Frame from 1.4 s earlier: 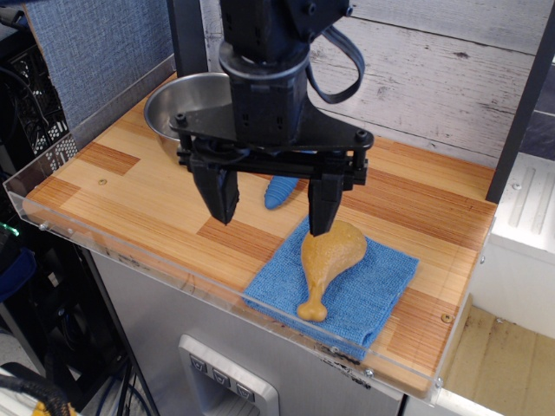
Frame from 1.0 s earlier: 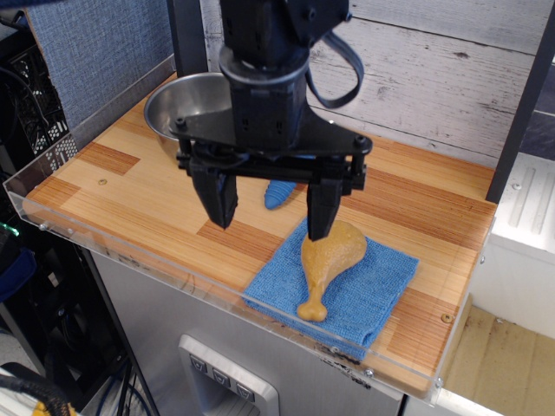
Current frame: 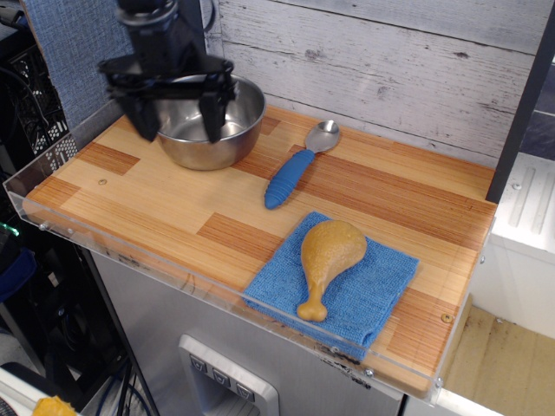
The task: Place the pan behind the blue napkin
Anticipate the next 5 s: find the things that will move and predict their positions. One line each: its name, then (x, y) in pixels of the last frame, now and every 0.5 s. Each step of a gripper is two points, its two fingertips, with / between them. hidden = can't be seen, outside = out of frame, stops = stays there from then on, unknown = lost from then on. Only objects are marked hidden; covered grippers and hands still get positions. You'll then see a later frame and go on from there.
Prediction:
stainless steel bowl: (206, 121) (206, 121) (206, 121) (202, 122) (187, 124) (169, 122) (198, 104) (294, 94) (380, 120) (403, 151) (391, 166)
black robot gripper: (150, 140)/(214, 142) (210, 112)/(265, 124) (231, 124)/(278, 141) (231, 138)/(263, 152) (227, 143)/(244, 151) (214, 136)/(225, 141) (249, 111)/(261, 117) (357, 105)/(369, 111) (438, 139)/(457, 148) (455, 173)/(475, 183) (438, 189)/(457, 199)

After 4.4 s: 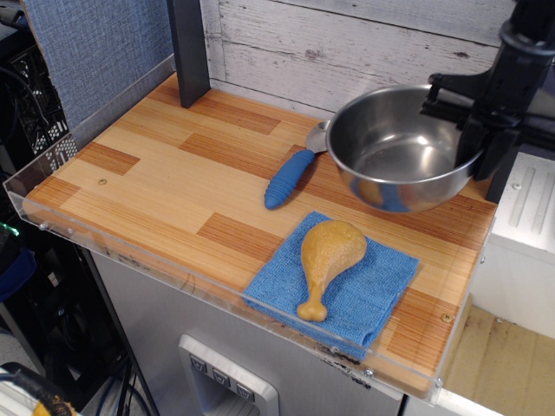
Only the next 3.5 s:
stainless steel bowl: (406, 148) (393, 163) (386, 172) stops
black robot gripper: (458, 170)/(479, 180) (442, 186)/(460, 196) (432, 195)/(449, 205) (417, 178)/(465, 192) (353, 139)/(416, 153) (279, 96)/(352, 109) (224, 67)/(290, 78) (215, 66)/(277, 80)

